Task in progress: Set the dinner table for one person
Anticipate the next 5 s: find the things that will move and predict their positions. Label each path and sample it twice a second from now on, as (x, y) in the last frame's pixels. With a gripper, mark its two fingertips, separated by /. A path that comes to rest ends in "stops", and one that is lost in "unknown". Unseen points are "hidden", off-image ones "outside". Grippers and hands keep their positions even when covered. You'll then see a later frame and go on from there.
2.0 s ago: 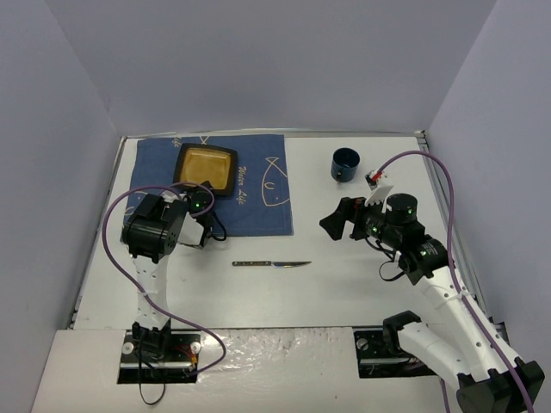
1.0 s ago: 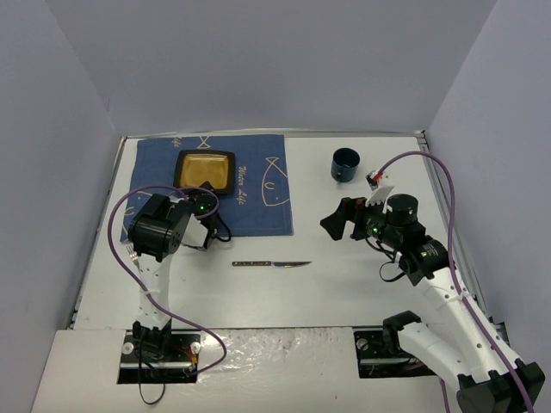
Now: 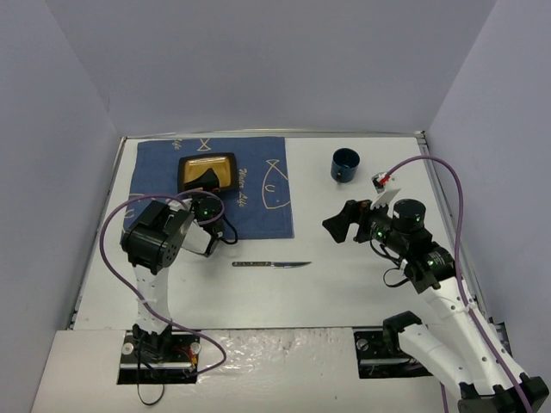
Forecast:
dark blue mug: (345, 164) (345, 164) (345, 164) (345, 164) (345, 164) (345, 164) hidden hidden (347, 164) (323, 160) (290, 136)
robot's left gripper: (212, 189)/(210, 168) (207, 180)/(203, 160) (206, 176)/(205, 153) (158, 154)/(187, 136) (139, 194)/(173, 187) (145, 201)/(179, 196) stops
robot's right gripper: (324, 222)/(350, 216) (325, 224)/(352, 218) (327, 222)/(354, 217) (331, 194)/(363, 195) (328, 188)/(357, 185) (331, 180)/(355, 180) (332, 176)/(352, 178) (342, 177)/(350, 179) (349, 179)/(353, 179) (329, 170)/(332, 169) (296, 148)/(299, 146)

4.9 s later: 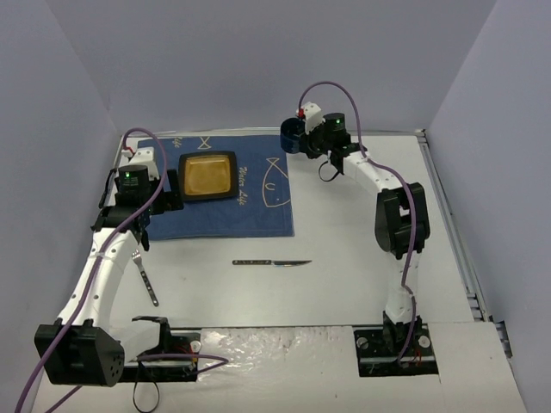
dark blue mug: (294, 135) (272, 143) stops
fork with dark handle: (144, 277) (144, 277) (144, 277) (144, 277) (144, 277) (144, 277) (144, 277) (144, 277) (148, 274) stops
robot's left gripper: (144, 203)/(177, 198) (143, 204)/(177, 199) (143, 204)/(177, 199) (144, 205)/(177, 201) (144, 205)/(178, 201) (152, 210)/(186, 207) (131, 253)/(160, 236) (128, 268)/(149, 247) (136, 269)/(147, 258) (142, 264)/(144, 261) (141, 267)/(143, 265)
robot's right gripper: (302, 148)/(305, 146) (281, 153)/(284, 150) (276, 149)/(279, 147) (277, 154)/(279, 152) (272, 150)/(284, 139) (290, 133)/(316, 117) (314, 180)/(344, 173) (305, 197)/(334, 187) stops

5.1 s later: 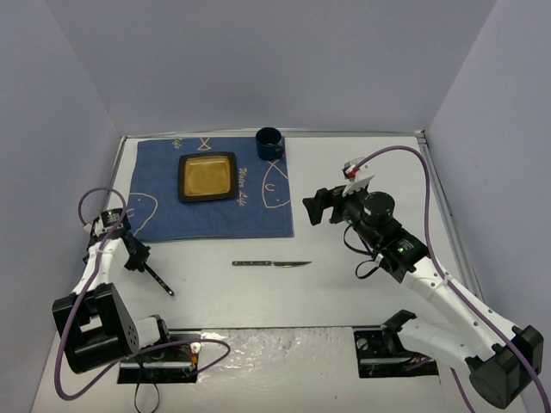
fork with dark handle: (152, 272) (133, 224) (145, 202) (152, 195) stops
robot's left gripper: (139, 265)/(141, 262) (124, 216)/(127, 214) (148, 186)/(152, 185) (154, 183)/(157, 182) (150, 186)/(153, 185) (149, 186)/(154, 186) (139, 184)/(165, 182) (219, 192)/(241, 209) (256, 239)/(268, 260) (261, 255)/(268, 270) (269, 268)/(270, 270)
robot's right gripper: (304, 199)/(335, 188) (303, 200)/(334, 189) (301, 203)/(331, 192) (300, 207)/(329, 197) (299, 208)/(328, 199) (297, 208)/(327, 199) (301, 208)/(331, 199) (319, 206)/(351, 203) (339, 216)/(372, 214) (343, 218)/(377, 218) (347, 215)/(381, 215)

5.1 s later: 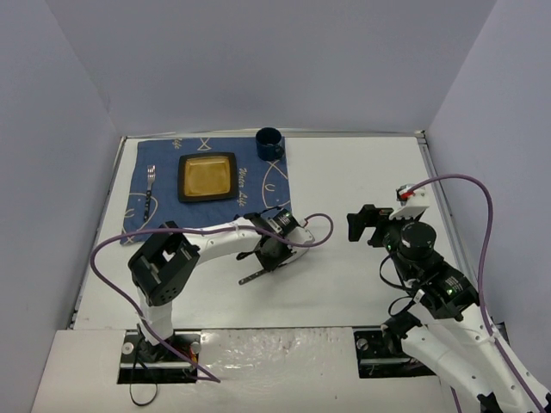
knife with dark handle: (274, 267) (267, 232) (263, 196) (263, 188) (263, 191) (261, 193) (260, 192) (261, 190) stops
robot's left gripper: (270, 268)/(271, 270) (265, 231)/(267, 232) (261, 195)/(263, 195) (263, 186)/(265, 186) (260, 192)/(263, 192) (258, 196)/(261, 196) (258, 194)/(261, 193) (259, 193)/(262, 193) (261, 191)/(264, 191) (258, 191)/(268, 190) (260, 195)/(269, 193)
robot's right gripper: (349, 214)/(384, 214) (360, 203)/(398, 201) (356, 204)/(394, 199) (356, 204)/(395, 199) (356, 205)/(394, 199) (355, 207)/(393, 201) (354, 209)/(392, 204) stops

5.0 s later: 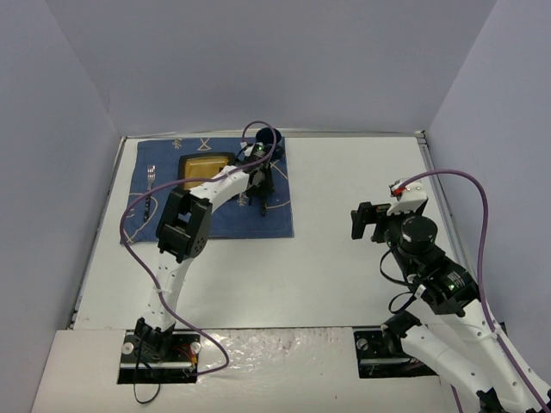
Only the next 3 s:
robot's left gripper: (260, 195)/(270, 193) (264, 198)/(274, 196) (238, 185)/(258, 183) (143, 190)/(183, 187) (109, 232)/(151, 226) (109, 248)/(149, 240) (111, 247)/(151, 239)
robot's right gripper: (353, 211)/(390, 207) (353, 212)/(390, 208) (354, 212)/(391, 208) (377, 207)/(418, 207) (403, 210)/(447, 214) (406, 218)/(450, 224) (408, 220)/(451, 226)

